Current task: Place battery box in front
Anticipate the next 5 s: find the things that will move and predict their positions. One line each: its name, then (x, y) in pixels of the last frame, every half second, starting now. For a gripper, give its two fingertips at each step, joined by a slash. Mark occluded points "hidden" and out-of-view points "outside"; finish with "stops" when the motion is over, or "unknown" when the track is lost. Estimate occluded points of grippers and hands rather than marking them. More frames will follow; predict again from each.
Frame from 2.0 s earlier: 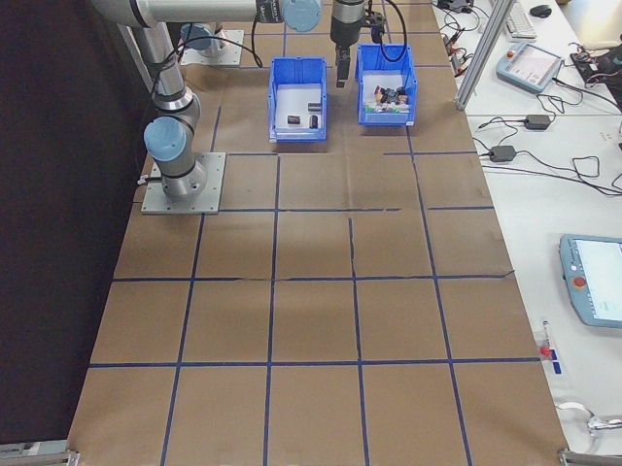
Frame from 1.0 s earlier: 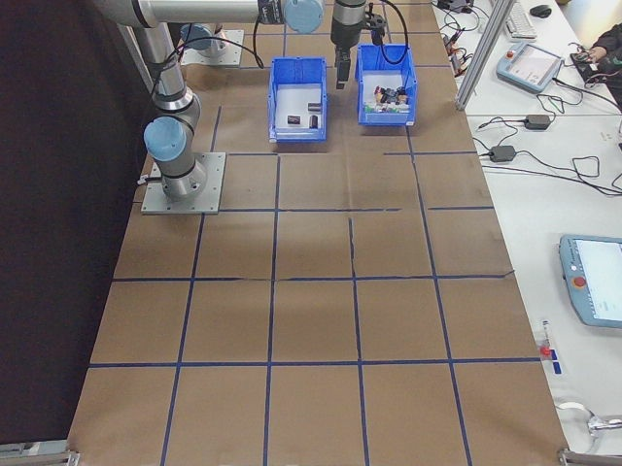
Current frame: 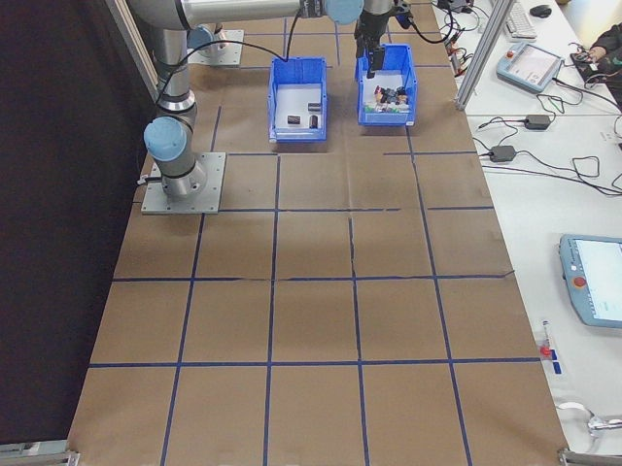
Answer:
blue bin with dark batteries: (297, 100) (297, 100) (297, 100) (297, 100) (297, 100) (297, 100) (297, 100) (300, 98) (314, 88) (328, 79) (344, 72)
blue bin with colorful buttons: (386, 85) (386, 85) (386, 85) (386, 85) (386, 85) (386, 85) (386, 85) (390, 88) (399, 108) (409, 127) (412, 144)
left gripper: outside outside outside (275, 43)/(300, 47) (269, 56)/(295, 59) (263, 69)/(289, 72) (260, 82)/(286, 83) (268, 86)/(292, 87) (284, 71)/(301, 72) (299, 56)/(310, 57) (315, 47)/(322, 47)
right gripper: (360, 63)/(371, 78) (361, 58)/(377, 68) (362, 52)/(384, 59) (362, 47)/(390, 50) (358, 56)/(384, 58) (354, 65)/(378, 66) (353, 70)/(371, 70) (362, 70)/(368, 70) (369, 87)/(375, 87) (376, 105)/(382, 105) (378, 121)/(384, 121)

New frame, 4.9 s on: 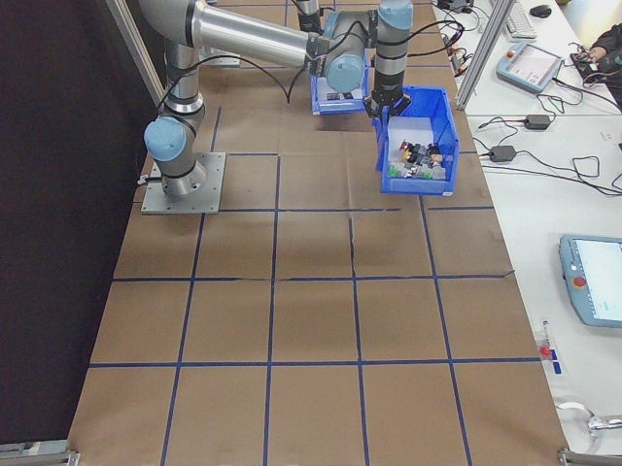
blue bin with dark batteries: (339, 71) (360, 78) (381, 86) (396, 91) stops
blue bin with colorful buttons: (416, 142) (399, 150) (382, 159) (366, 165) (351, 160) (329, 142) (312, 123) (305, 107) stops
left gripper: (311, 45)/(317, 45) (331, 54)/(339, 54) (352, 63)/(360, 63) (364, 64)/(379, 62) (359, 47)/(386, 44) outside outside outside outside outside outside
right gripper: (382, 118)/(388, 118) (363, 128)/(369, 128) (345, 138)/(351, 138) (328, 145)/(334, 145) (316, 138)/(321, 138) (296, 120)/(301, 120) (279, 103)/(285, 103) (272, 88)/(278, 88) stops

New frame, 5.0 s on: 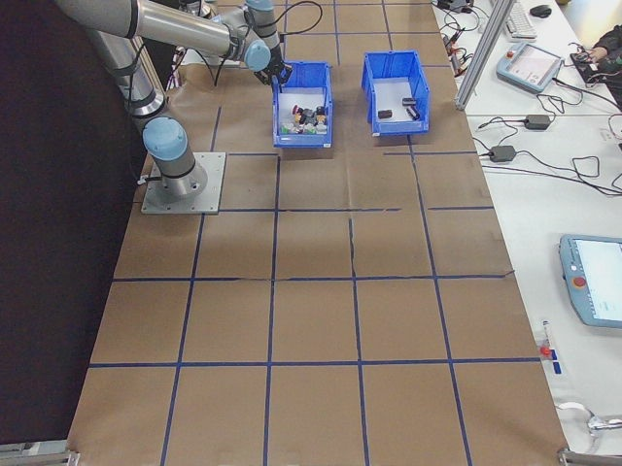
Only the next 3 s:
right gripper: (271, 85)/(279, 85) (279, 81)/(297, 83) (289, 78)/(315, 82) (326, 77)/(338, 89) (343, 79)/(347, 94) (337, 83)/(338, 97) (333, 85)/(331, 99)

